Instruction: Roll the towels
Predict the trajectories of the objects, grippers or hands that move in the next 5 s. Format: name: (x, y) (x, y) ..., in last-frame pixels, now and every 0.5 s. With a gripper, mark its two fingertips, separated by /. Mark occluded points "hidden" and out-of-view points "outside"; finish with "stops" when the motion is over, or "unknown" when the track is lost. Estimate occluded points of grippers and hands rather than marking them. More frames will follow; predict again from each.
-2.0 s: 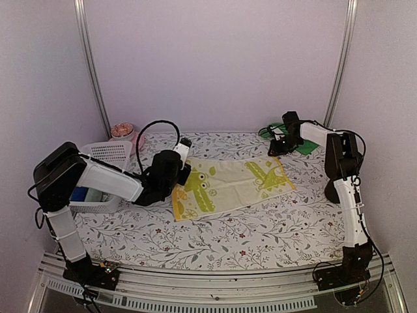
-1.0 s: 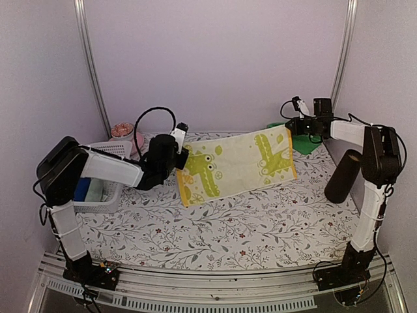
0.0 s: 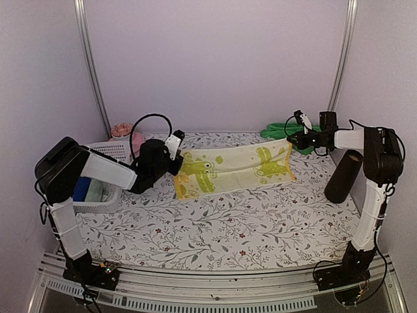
yellow-green crocodile towel: (235, 169) (235, 175) (236, 178) stops
robot's left gripper: (178, 151)/(178, 152) (186, 162)/(186, 162) (184, 173)/(185, 175) (183, 177)/(187, 180) (182, 182)/(187, 186) (184, 180)/(188, 184) (187, 183)/(190, 187) (187, 184)/(191, 187) (189, 186)/(190, 187) (189, 184)/(191, 187) (190, 181)/(192, 184)
robot's right gripper: (288, 138)/(288, 138) (288, 147)/(288, 147) (289, 153)/(289, 153) (290, 163)/(290, 163) (291, 167)/(291, 166) (293, 171)/(294, 168) (292, 175)/(293, 170) (292, 172)/(293, 168) (291, 171)/(291, 170) (291, 166)/(292, 166) (292, 166)/(292, 166)

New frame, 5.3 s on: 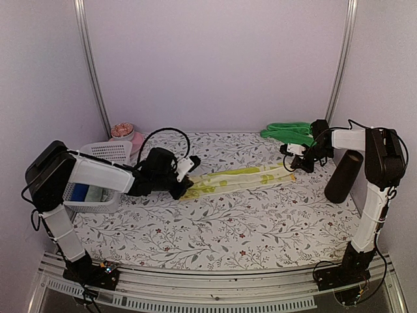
yellow-green crocodile towel: (237, 180) (237, 180) (238, 178) (238, 170) (237, 166) (237, 164) (237, 167) (238, 172) stops
robot's left gripper: (190, 181)/(193, 185) (190, 185)/(193, 188) (189, 187)/(189, 187) (182, 157)/(182, 157) (181, 151)/(181, 151) (181, 145)/(181, 145) (181, 156)/(181, 156) (188, 169)/(188, 169) (187, 179)/(187, 179) stops
robot's right gripper: (292, 166)/(292, 166) (292, 166)/(292, 166) (292, 164)/(292, 163) (290, 138)/(291, 138) (285, 136)/(285, 135) (286, 135)/(286, 135) (291, 143)/(291, 142) (292, 159)/(293, 158) (295, 165)/(295, 165) stops

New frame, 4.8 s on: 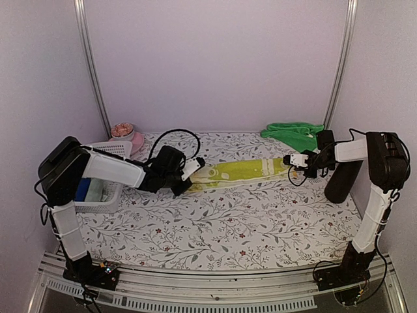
robot's left gripper: (188, 179)/(188, 179) (187, 181)/(187, 181) (187, 181)/(189, 185) (174, 175)/(185, 191) (166, 160)/(175, 169) (183, 173)/(185, 175) (182, 171)/(186, 174) (181, 168)/(188, 174) (179, 168)/(186, 175) (176, 166)/(187, 175) (172, 159)/(190, 173)
robot's right gripper: (296, 168)/(296, 168) (297, 169)/(297, 168) (298, 174)/(298, 168) (303, 177)/(303, 160) (297, 141)/(299, 135) (290, 156)/(291, 155) (293, 162)/(294, 161) (292, 148)/(294, 147) (285, 159)/(287, 158) (284, 164)/(292, 158) (293, 159)/(303, 155)

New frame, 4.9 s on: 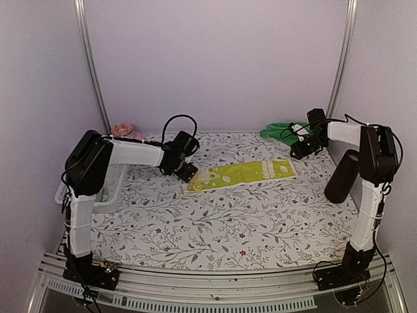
yellow-green crocodile towel: (239, 174) (239, 174) (239, 174) (249, 172) (254, 169) (245, 170) (237, 171) (233, 172) stops
robot's left gripper: (173, 160)/(189, 174) (170, 164)/(188, 180) (166, 165)/(185, 183) (162, 174)/(180, 192) (160, 174)/(180, 192) (159, 175)/(178, 192) stops
robot's right gripper: (292, 155)/(301, 150) (290, 170)/(298, 168) (288, 169)/(294, 168) (292, 168)/(292, 168) (302, 148)/(302, 148) (262, 148)/(262, 148) (239, 155)/(239, 154) (230, 158)/(230, 157) (225, 163)/(225, 163) (219, 170)/(219, 170) (216, 169)/(216, 169)

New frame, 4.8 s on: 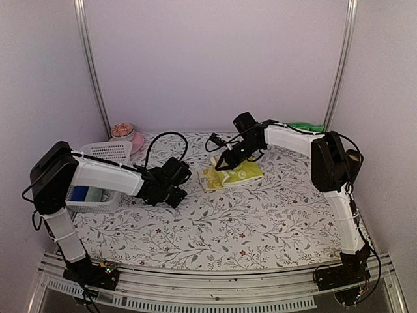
robot's left gripper: (158, 177)/(177, 194) (158, 178)/(177, 194) (162, 180)/(181, 196) (198, 157)/(218, 163) (197, 177)/(212, 178) (203, 176)/(215, 176) (205, 182)/(214, 182) (210, 182)/(210, 182) (204, 183)/(206, 183) (196, 172)/(206, 171) (212, 158)/(213, 158)
robot's right gripper: (217, 169)/(217, 169) (214, 172)/(215, 172) (214, 166)/(219, 162) (251, 155)/(256, 154) (248, 157)/(250, 157) (249, 165)/(251, 165) (249, 165)/(252, 164) (249, 165)/(252, 164) (251, 164)/(254, 163) (252, 160)/(258, 157) (255, 159)/(257, 158)

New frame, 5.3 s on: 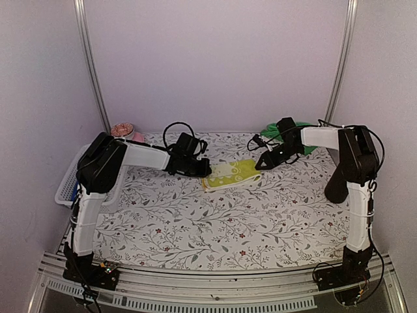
robot's left gripper: (209, 171)/(210, 171) (207, 173)/(209, 172) (206, 172)/(212, 171) (210, 161)/(215, 161) (206, 167)/(211, 167) (206, 170)/(210, 170) (205, 160)/(215, 161) (219, 169)/(222, 169) (216, 169)/(225, 169) (217, 170)/(223, 171) (215, 193)/(216, 193)
robot's right gripper: (256, 168)/(258, 167) (260, 177)/(261, 176) (257, 164)/(259, 163) (243, 151)/(245, 151) (244, 161)/(247, 161) (246, 161)/(249, 161) (247, 152)/(251, 152) (244, 156)/(248, 156) (250, 165)/(253, 165) (253, 166)/(256, 165) (257, 179)/(259, 179)

